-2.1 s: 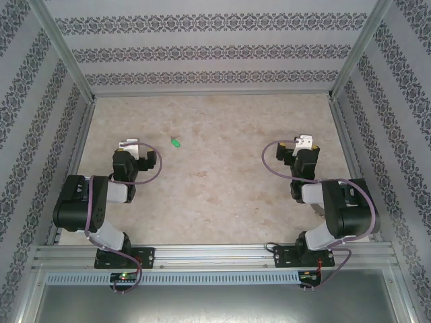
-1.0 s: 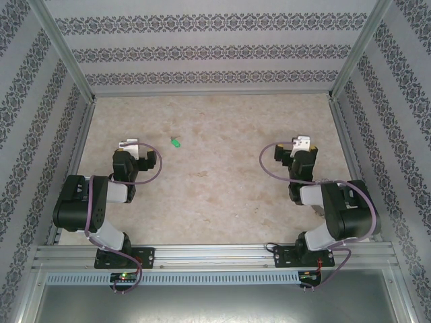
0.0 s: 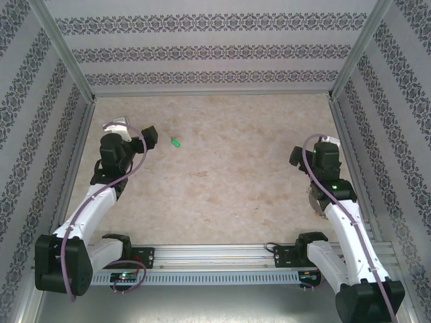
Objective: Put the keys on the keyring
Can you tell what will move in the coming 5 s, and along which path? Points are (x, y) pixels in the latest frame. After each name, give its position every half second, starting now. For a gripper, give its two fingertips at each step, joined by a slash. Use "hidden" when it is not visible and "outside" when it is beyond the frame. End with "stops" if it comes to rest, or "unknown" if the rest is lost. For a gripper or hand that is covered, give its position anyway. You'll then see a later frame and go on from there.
large metal ring with small keyrings: (329, 199) (329, 199) (329, 199) (329, 199) (328, 199) (326, 199) (326, 199) (325, 199) (324, 198) (317, 197) (313, 195)
robot's left gripper: (129, 131)/(151, 127) (189, 154)/(207, 159) (193, 159)/(210, 164) (191, 157)/(207, 162) (189, 158)/(206, 162) (189, 157)/(205, 162) (188, 157)/(205, 162) (186, 156)/(203, 161) (185, 155)/(202, 160) stops
robot's right gripper: (299, 151)/(324, 160) (305, 174)/(324, 192) (305, 183)/(322, 202) (298, 170)/(314, 187) (296, 169)/(313, 185) (288, 171)/(307, 186) (287, 165)/(306, 179) (299, 174)/(317, 190) (295, 180)/(314, 195) (286, 176)/(306, 189) (274, 169)/(294, 181)

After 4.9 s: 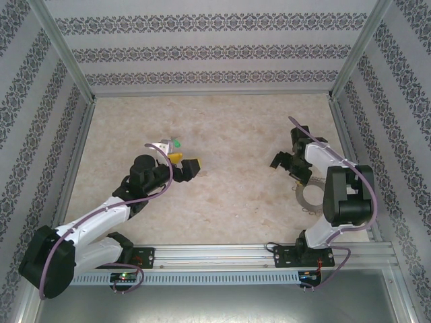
large metal ring with small keyrings: (313, 195) (313, 195) (313, 195) (313, 195) (313, 195) (314, 194) (307, 188) (264, 170) (229, 161) stops
robot's left gripper: (182, 155)/(199, 159) (182, 155)/(199, 159) (181, 156)/(198, 160) (181, 155)/(198, 160) (180, 154)/(197, 159) (179, 153)/(196, 158) (178, 153)/(195, 158) (172, 158)/(191, 163) (167, 161)/(187, 165) (167, 163)/(187, 167) (169, 168)/(189, 171)
robot's right gripper: (276, 169)/(296, 181) (278, 168)/(298, 177) (292, 174)/(307, 173) (292, 182)/(303, 181) (296, 184)/(303, 183) (298, 186)/(301, 185) (299, 182)/(299, 182) (248, 166)/(248, 166) (215, 158)/(215, 158) (219, 155)/(227, 152) (229, 175)/(236, 172)

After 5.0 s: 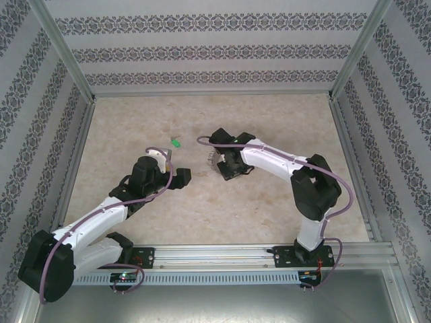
large metal ring with small keyrings: (228, 161) (228, 161) (228, 161) (228, 161) (228, 160) (226, 158) (225, 166) (225, 168) stops
robot's right gripper: (229, 175)/(236, 172) (218, 167)/(224, 164) (209, 165)/(215, 161) (210, 169)/(215, 165) (214, 166)/(215, 165) (216, 168)/(216, 168) (224, 184)/(224, 184) (222, 186)/(226, 184) (224, 183)/(226, 182) (224, 182)/(225, 182) (224, 175)/(224, 175)

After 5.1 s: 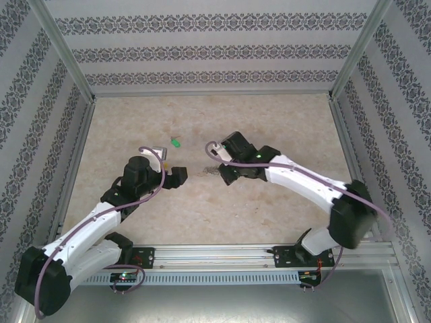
large metal ring with small keyrings: (223, 170) (219, 185) (215, 191) (224, 179) (224, 184) (222, 188) (219, 190) stops
robot's left gripper: (168, 165)/(186, 168) (188, 158)/(195, 171) (200, 168)/(204, 182) (214, 173)/(215, 183) (218, 175)/(219, 183) (221, 180)/(221, 181) (218, 180)/(218, 180) (217, 183)/(217, 183) (217, 184)/(217, 184) (217, 184)/(217, 184) (216, 180)/(217, 186)
robot's right gripper: (223, 171)/(223, 171) (220, 168)/(220, 168) (216, 176)/(216, 176) (224, 176)/(224, 176) (223, 178)/(223, 178) (221, 180)/(221, 180) (230, 185)/(232, 178) (222, 182)/(223, 177) (220, 185)/(220, 180) (219, 184)/(219, 184) (219, 183)/(219, 183)

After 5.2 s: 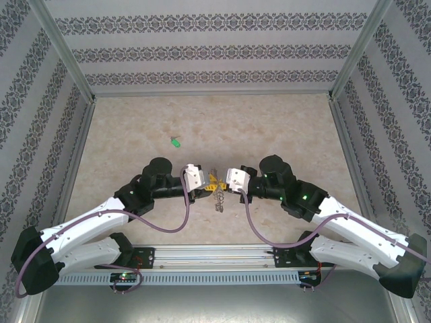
large metal ring with small keyrings: (217, 190) (218, 194) (218, 195) (217, 196) (218, 195) (218, 197) (206, 195) (192, 192) (179, 189) (165, 185) (153, 182)
robot's left gripper: (217, 182)/(218, 186) (216, 184)/(216, 187) (215, 185)/(216, 188) (216, 185)/(217, 189) (216, 186)/(217, 189) (216, 187)/(216, 188) (208, 188)/(209, 189) (192, 184)/(193, 184) (169, 179)/(170, 179) (154, 177)/(154, 177) (135, 174)/(135, 174)
robot's right gripper: (220, 183)/(220, 183) (220, 185)/(220, 185) (219, 187)/(219, 187) (219, 188)/(219, 188) (220, 188)/(220, 188) (219, 192)/(222, 180) (227, 167)/(233, 154) (198, 135)/(210, 122) (178, 132)/(189, 123) (169, 134)/(178, 127) (170, 136)/(178, 130)

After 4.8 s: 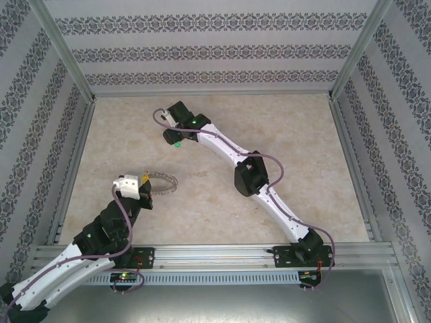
large metal ring with small keyrings: (158, 183) (145, 181) (136, 180) (133, 181) (129, 183) (131, 182) (151, 183) (172, 188) (170, 185) (173, 194) (171, 188)
key with green tag: (175, 142) hidden hidden hidden hidden (185, 159) hidden hidden hidden hidden hidden
robot's left gripper: (147, 176)/(147, 176) (128, 173)/(128, 173) (127, 172)/(128, 172) (127, 172)/(128, 172) (129, 173)/(129, 173) (130, 173)/(130, 173) (136, 173)/(136, 173) (161, 180)/(161, 180) (168, 183)/(168, 183) stops
robot's right gripper: (170, 136)/(179, 130) (170, 140)/(177, 135) (174, 146)/(181, 142) (177, 145)/(181, 143) (183, 146)/(183, 146) (197, 158)/(197, 158) (225, 185)/(230, 181) (213, 190)/(219, 183) (214, 189)/(218, 185) (213, 187)/(215, 185) (215, 186)/(215, 186)

